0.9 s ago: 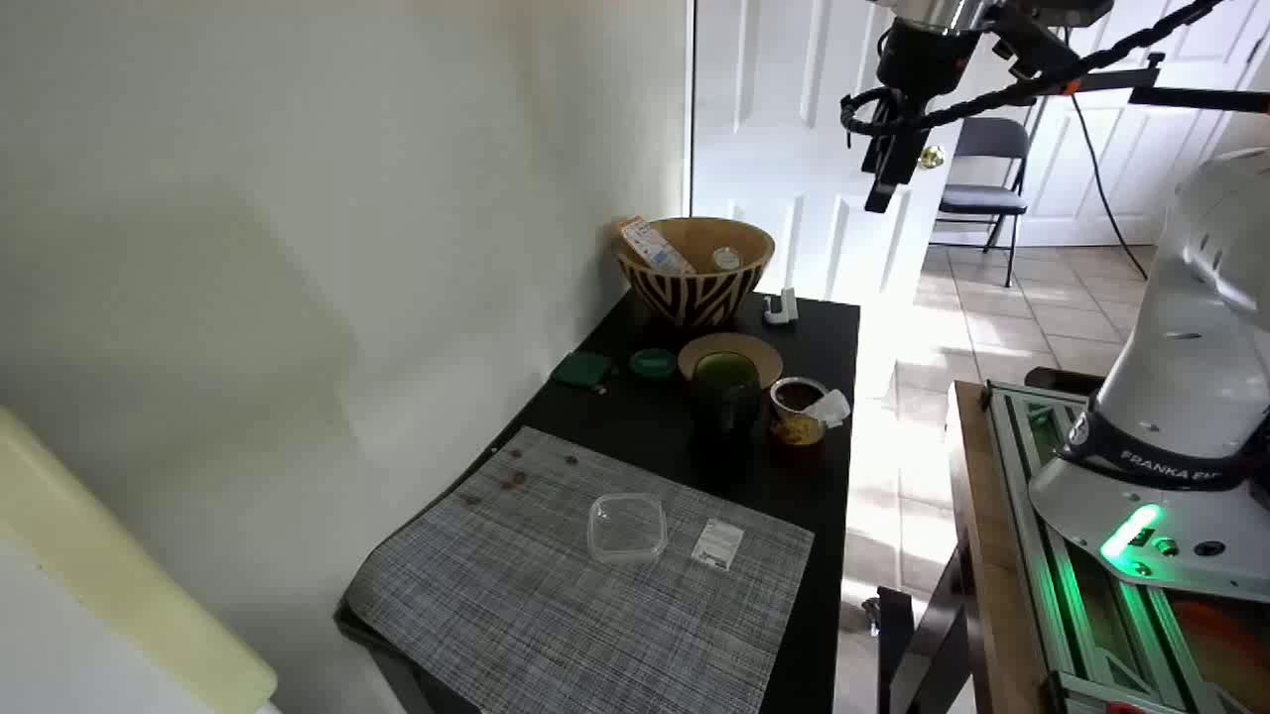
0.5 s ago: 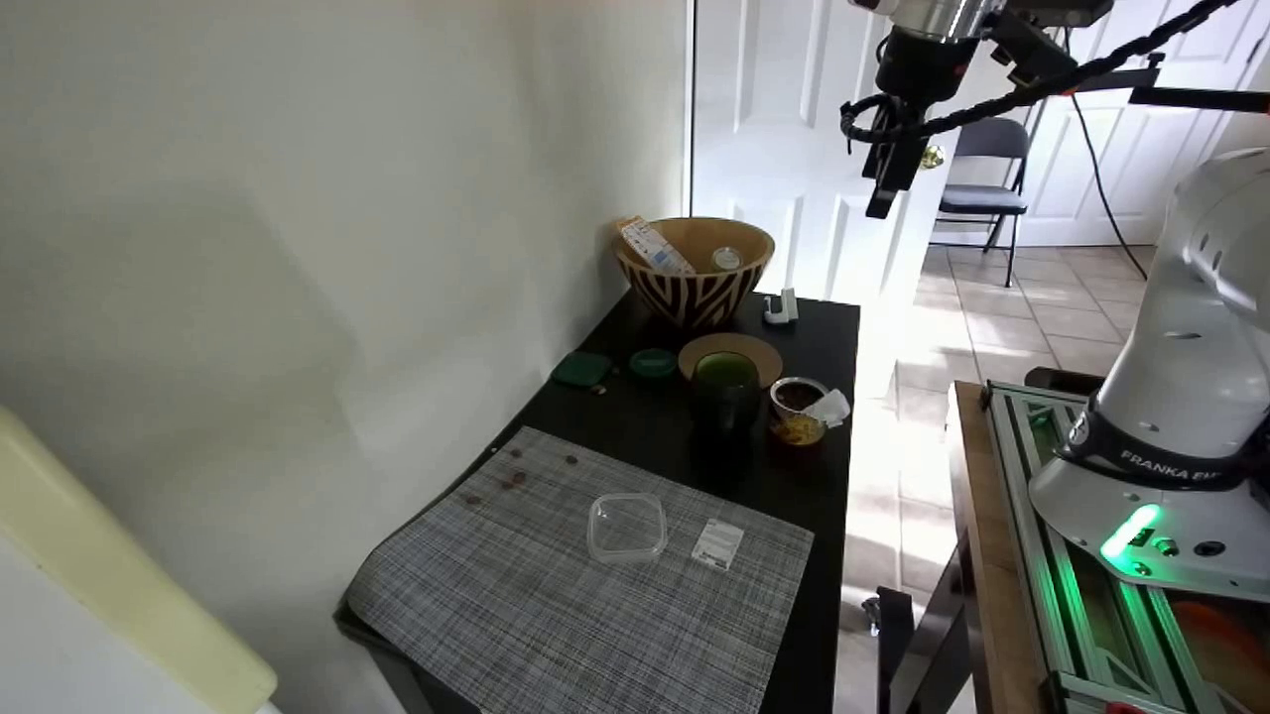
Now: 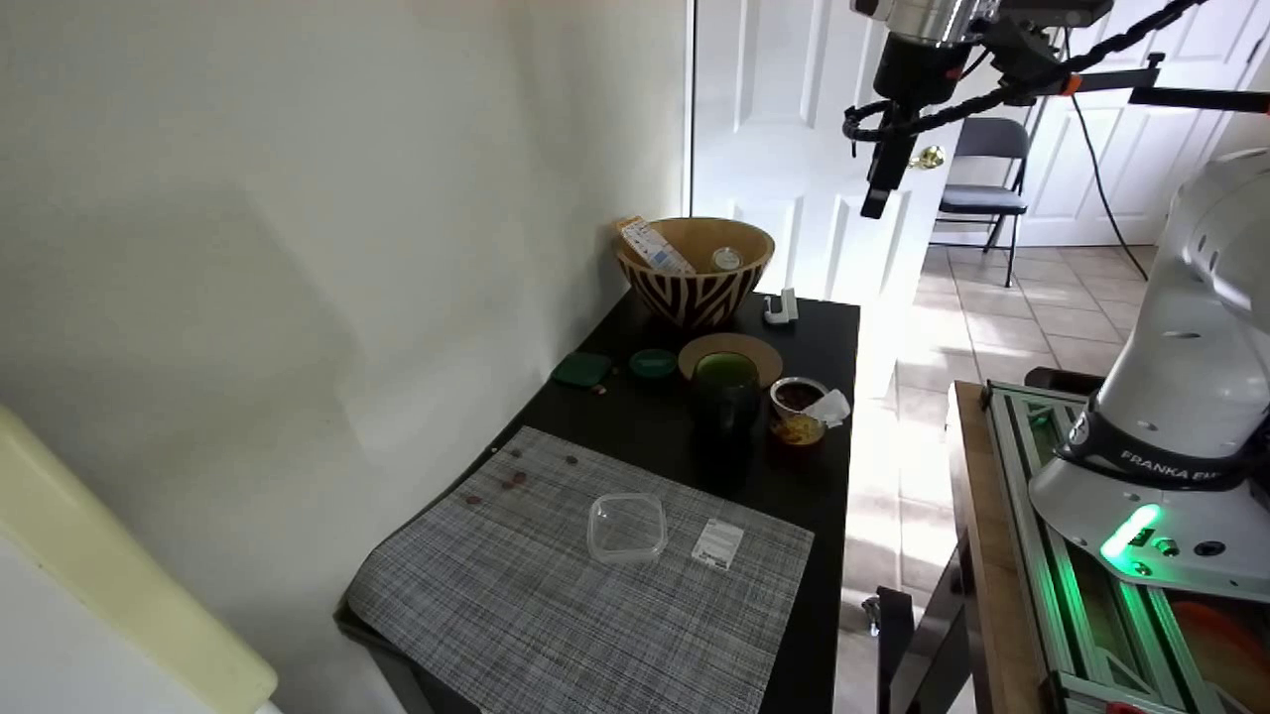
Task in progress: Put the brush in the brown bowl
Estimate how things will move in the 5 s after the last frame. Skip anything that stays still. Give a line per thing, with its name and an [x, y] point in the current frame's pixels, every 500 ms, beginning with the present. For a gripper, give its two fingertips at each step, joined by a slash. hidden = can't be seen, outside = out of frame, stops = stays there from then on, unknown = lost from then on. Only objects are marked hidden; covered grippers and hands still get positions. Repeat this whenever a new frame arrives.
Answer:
gripper: [872, 183]/[867, 217] [863, 212]/[843, 235] [898, 243]/[873, 267] [928, 249]/[908, 283] [906, 241]/[880, 271] [855, 247]/[827, 273] [866, 252]/[844, 287] [858, 247]/[843, 285] [836, 263]/[826, 301] [819, 277]/[806, 313] [810, 274]/[798, 310]

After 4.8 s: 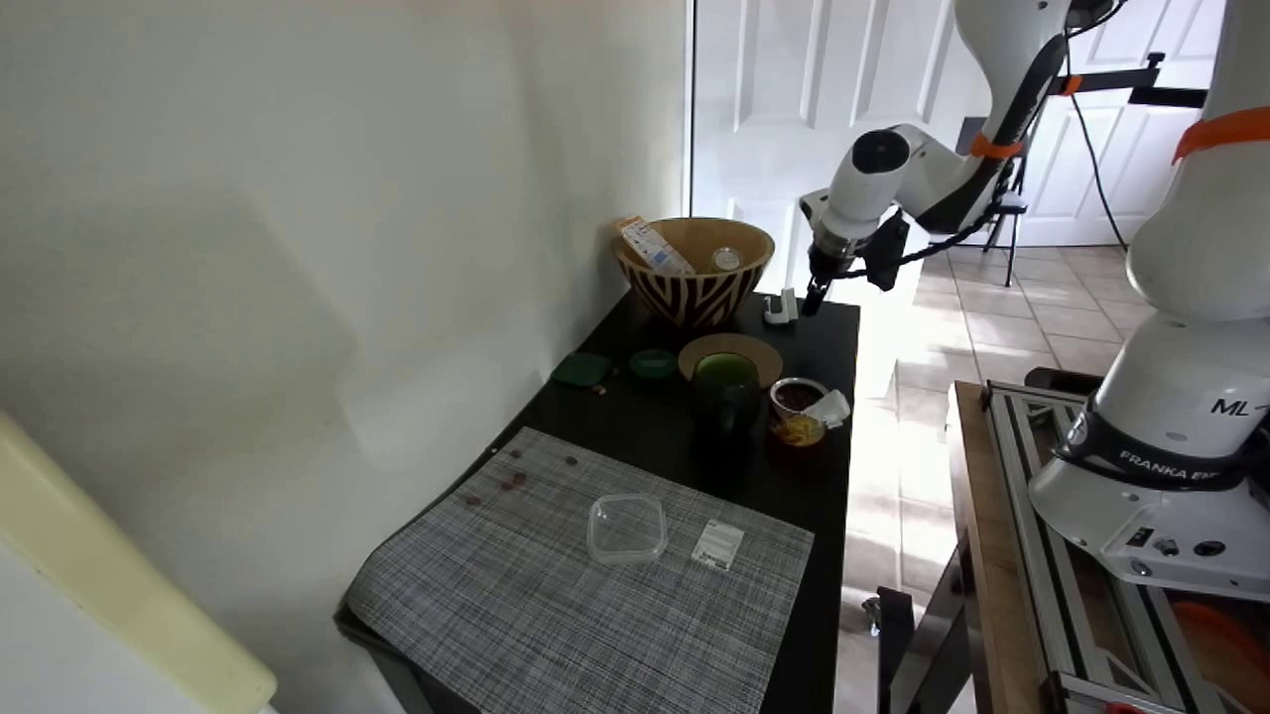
white brush with dark bristles: [780, 309] [780, 309] [780, 309] [780, 309] [783, 311] [777, 309] [778, 303] [780, 285] [757, 244] [727, 224] [697, 212]
gripper: [818, 278]/[806, 313] [789, 275]/[776, 310] [787, 299]/[775, 333] [777, 289]/[768, 325] [776, 303]/[769, 329] [774, 320]/[770, 330] [780, 314]/[774, 323] [789, 299]/[786, 307] [770, 258]/[769, 265] [737, 229]/[736, 235] [702, 222]/[697, 224]

